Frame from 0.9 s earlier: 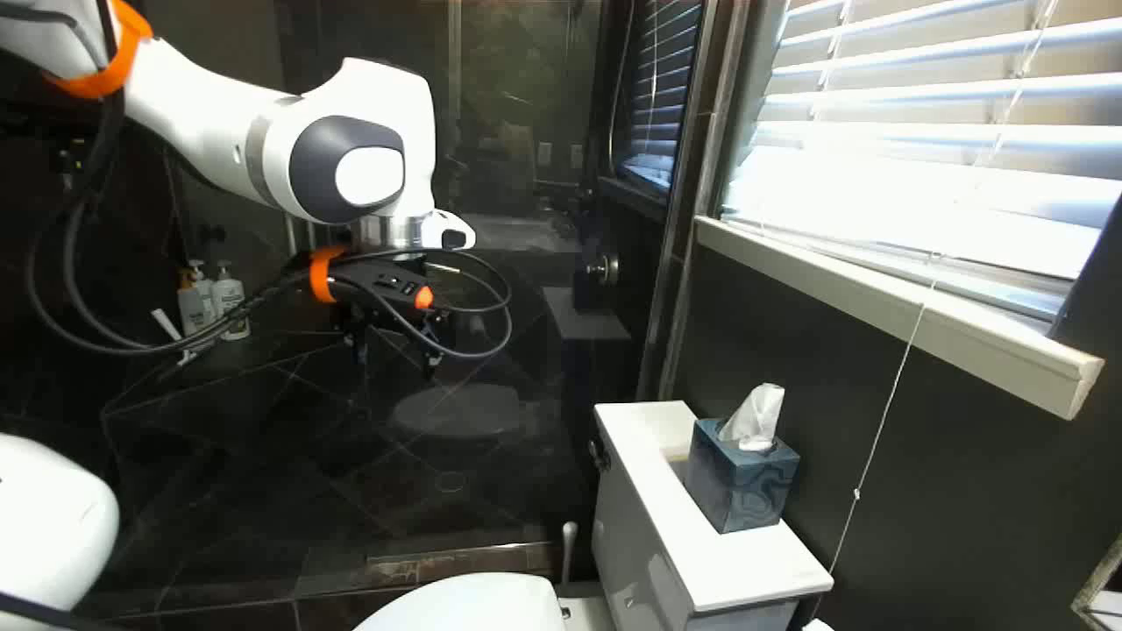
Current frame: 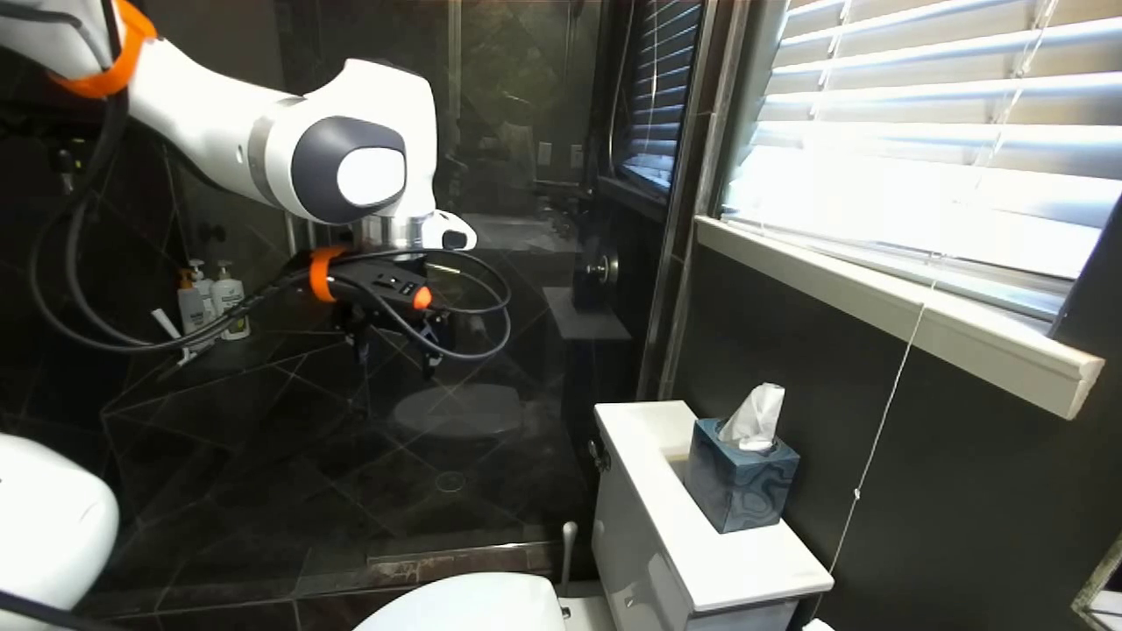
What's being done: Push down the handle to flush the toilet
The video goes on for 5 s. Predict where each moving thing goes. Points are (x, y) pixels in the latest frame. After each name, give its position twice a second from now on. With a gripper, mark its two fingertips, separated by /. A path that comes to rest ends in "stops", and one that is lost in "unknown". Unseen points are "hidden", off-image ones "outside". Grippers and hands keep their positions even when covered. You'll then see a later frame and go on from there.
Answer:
gripper: (432, 375)/(372, 359) (463, 368)/(421, 347) (507, 384)/(486, 363) (541, 399)/(537, 392) (566, 410)/(566, 410) (569, 412)/(569, 411) (569, 422)/(569, 422) (577, 430)/(577, 430) (591, 435)/(591, 434) (596, 443)/(596, 443) (596, 445)/(596, 444)

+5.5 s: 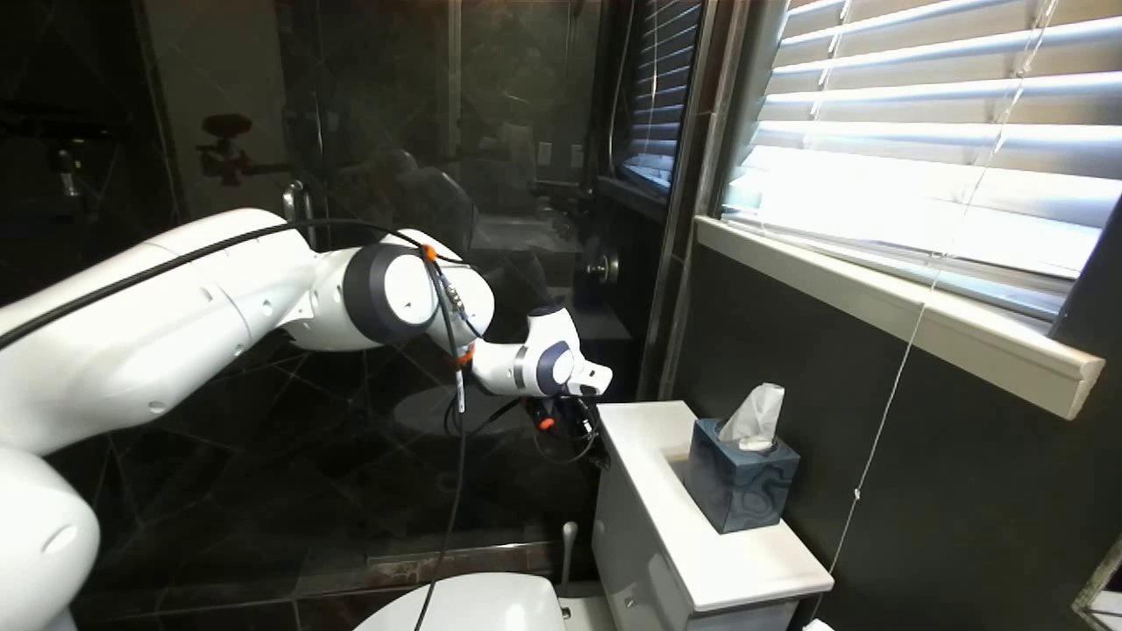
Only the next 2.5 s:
gripper: (596, 449)/(596, 449) (596, 452)/(596, 452) (580, 434)/(580, 433) (561, 397)/(555, 392) (545, 395)/(518, 381) (522, 378)/(474, 368)

